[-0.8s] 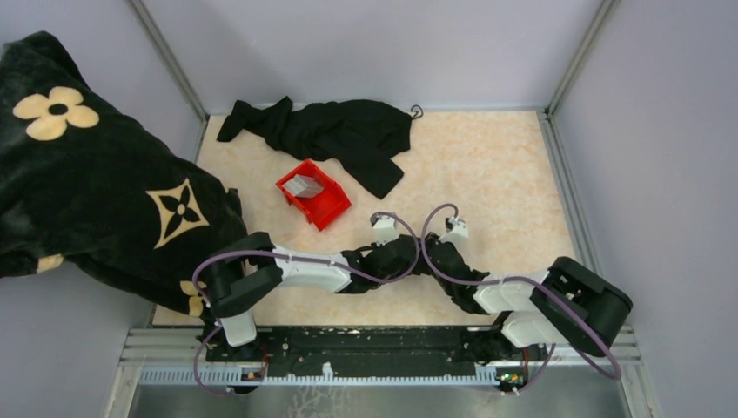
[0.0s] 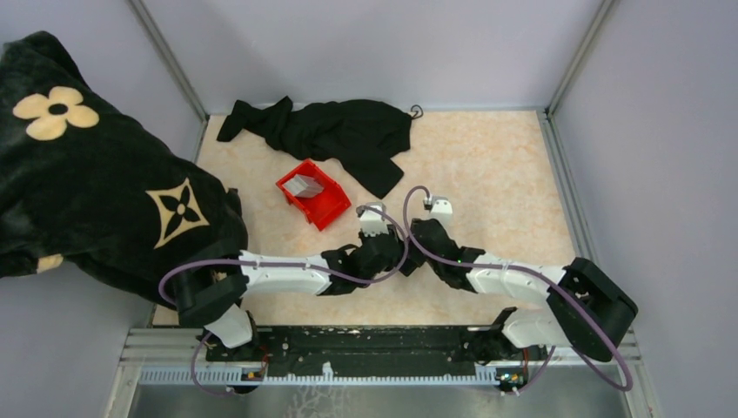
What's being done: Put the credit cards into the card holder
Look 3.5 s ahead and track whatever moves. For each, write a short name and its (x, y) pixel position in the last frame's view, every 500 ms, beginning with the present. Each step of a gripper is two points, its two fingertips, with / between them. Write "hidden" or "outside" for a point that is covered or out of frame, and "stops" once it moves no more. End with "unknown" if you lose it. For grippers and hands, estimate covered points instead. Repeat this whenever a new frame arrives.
black card holder: (409, 255) (409, 254) (409, 254) (404, 250) (398, 245) stops
robot's left gripper: (393, 244)/(404, 243) (378, 245)/(389, 245) (385, 249)/(392, 250) (385, 254)/(390, 254) (384, 254)/(391, 255) (373, 231)/(385, 231) (316, 180)/(348, 177) (276, 183)/(309, 173)
robot's right gripper: (406, 240)/(415, 241) (422, 241)/(426, 241) (433, 266)/(433, 266) (420, 251)/(420, 251) (416, 239)/(416, 239) (426, 237)/(432, 238) (428, 192)/(460, 195) (434, 187)/(468, 194)

